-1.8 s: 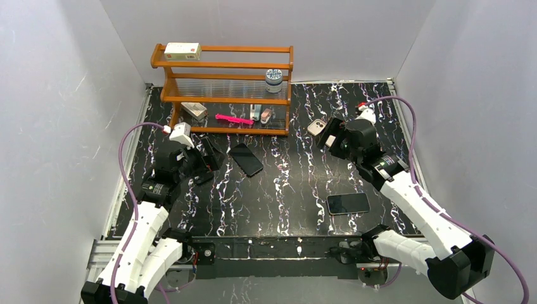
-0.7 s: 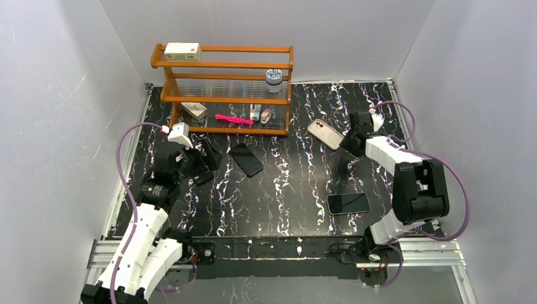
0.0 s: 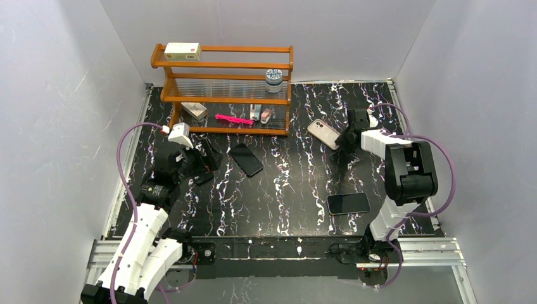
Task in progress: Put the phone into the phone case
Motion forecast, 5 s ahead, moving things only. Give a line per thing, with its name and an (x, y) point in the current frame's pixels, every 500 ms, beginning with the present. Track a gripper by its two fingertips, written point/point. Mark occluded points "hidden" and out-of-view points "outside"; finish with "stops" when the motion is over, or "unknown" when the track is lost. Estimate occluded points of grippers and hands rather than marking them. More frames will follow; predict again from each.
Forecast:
beige phone case: (326, 134) (325, 135) (322, 140) (307, 159) (285, 181) (274, 192) (269, 194) stops
robot's left gripper: (202, 160)/(222, 154) (202, 160)/(222, 154) (202, 160)/(222, 154) (202, 160)/(222, 155) (202, 160)/(222, 155) (202, 161)/(222, 155) (200, 161)/(221, 155) (190, 163)/(212, 156) (177, 163)/(200, 155) stops
robot's right gripper: (338, 143)/(343, 148) (339, 145)/(340, 146) (340, 147)/(340, 147) (329, 165)/(329, 165) (303, 188)/(303, 188) (294, 193)/(295, 193) (288, 200)/(290, 200) (274, 182)/(294, 184) (251, 160)/(272, 157) (238, 158)/(258, 151) (236, 159)/(255, 150)

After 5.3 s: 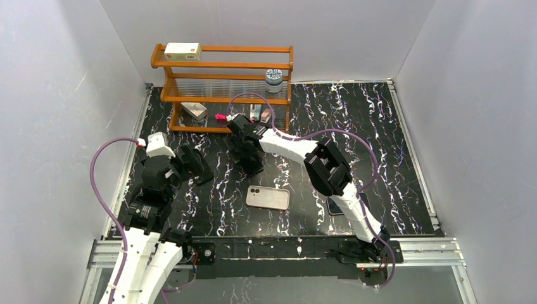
black phone: (247, 160) (250, 159) (262, 165) (265, 169) (267, 171) (267, 181) (267, 191) (266, 200) (263, 205) stops
robot's left gripper: (174, 165)/(197, 155) (177, 165)/(199, 155) (199, 166)/(218, 157) (222, 166)/(234, 157) (231, 166)/(238, 158) (224, 174)/(235, 165) (217, 178)/(231, 169) (218, 181)/(231, 172) (220, 182)/(233, 173) (219, 184)/(233, 173) (214, 181)/(231, 170)
robot's right gripper: (237, 158)/(255, 150) (241, 158)/(258, 151) (258, 161)/(275, 162) (257, 155)/(274, 162) (262, 160)/(277, 172) (272, 175)/(282, 193) (267, 187)/(276, 206) (268, 191)/(276, 209) (264, 187)/(273, 208) (263, 179)/(277, 197) (257, 193)/(269, 176)

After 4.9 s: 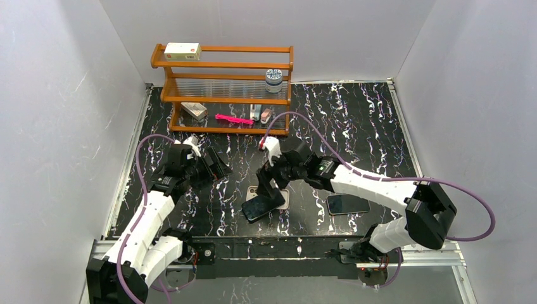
black phone: (263, 205) (263, 205) (263, 205) (263, 205) (264, 202) (267, 198) (270, 195) stops
robot's left gripper: (214, 182)/(231, 171) (212, 181)/(229, 169) (213, 183)/(229, 170) (214, 184)/(229, 171) (215, 185)/(229, 172) (215, 184)/(229, 171) (227, 187)/(232, 181) (240, 182)/(244, 178) (250, 191)/(255, 188) (253, 188)/(256, 187) (254, 188)/(254, 188)
robot's right gripper: (257, 192)/(269, 176) (268, 210)/(264, 186) (263, 217)/(256, 195) (260, 217)/(253, 197) (258, 212)/(255, 192) (257, 204)/(261, 185) (260, 202)/(267, 183) (261, 201)/(269, 182) (262, 201)/(269, 182) stops

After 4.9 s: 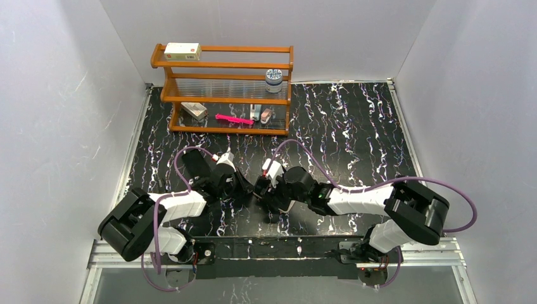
robot's left gripper: (254, 187)/(254, 187) (253, 187)/(253, 187) (253, 188)/(253, 188) (250, 188)/(250, 188) (250, 187)/(254, 185) (256, 193)/(262, 190) (259, 195)/(262, 193) (261, 196)/(263, 194) (263, 200)/(266, 198) (265, 202)/(267, 201) (267, 203)/(268, 202)
robot's right gripper: (263, 197)/(273, 181) (263, 196)/(276, 182) (264, 195)/(277, 183) (266, 202)/(281, 188) (276, 189)/(291, 181) (274, 194)/(286, 189) (274, 193)/(285, 192) (275, 195)/(283, 199) (274, 191)/(284, 195) (276, 194)/(287, 196) (272, 193)/(282, 197)

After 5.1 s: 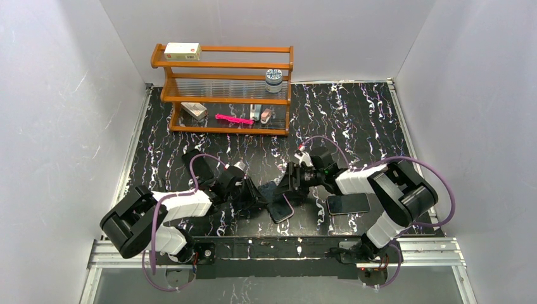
beige phone case: (275, 202) (278, 205) (279, 205) (281, 206) (284, 205) (284, 202) (280, 183) stops
black phone: (275, 202) (277, 204) (279, 205) (280, 205) (284, 204) (284, 201) (280, 183) stops
robot's left gripper: (267, 203)/(268, 202) (269, 206)/(270, 205) (270, 208)/(272, 206) (275, 215)/(277, 213) (281, 216)/(282, 216) (275, 209)/(285, 203) (256, 191)/(269, 182) (260, 178)/(266, 170) (259, 178)/(263, 168) (263, 171)/(264, 169) (262, 170)/(263, 168)
robot's right gripper: (273, 192)/(282, 197) (275, 197)/(279, 202) (276, 199)/(280, 203) (279, 201)/(282, 204) (280, 200)/(283, 204) (279, 198)/(280, 199) (275, 179)/(275, 181) (274, 177)/(274, 179) (275, 175)/(275, 177) (273, 177)/(273, 178) (273, 177)/(272, 181)

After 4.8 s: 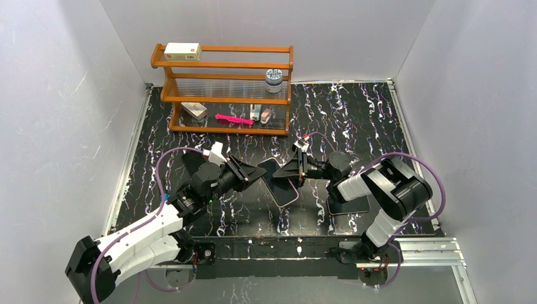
beige phone case: (278, 182) (279, 181) (279, 179) (277, 181) (277, 177) (276, 172) (273, 166) (271, 162) stops
black phone: (278, 182) (279, 181) (279, 179) (277, 180) (277, 177) (276, 172) (273, 166) (271, 162) stops
robot's left gripper: (262, 171)/(263, 169) (258, 171)/(264, 163) (256, 168)/(261, 160) (260, 163)/(261, 163) (261, 162)/(264, 159) (261, 174)/(267, 167) (268, 179)/(270, 175) (265, 179)/(267, 178) (264, 182)/(268, 176) (264, 178)/(264, 178) (261, 180)/(262, 179)
robot's right gripper: (273, 174)/(272, 181) (273, 177)/(273, 179) (273, 175)/(273, 176) (273, 173)/(271, 178) (274, 175)/(273, 176) (272, 163)/(272, 165) (269, 156)/(269, 158) (268, 160)/(268, 161) (268, 156)/(268, 158) stops

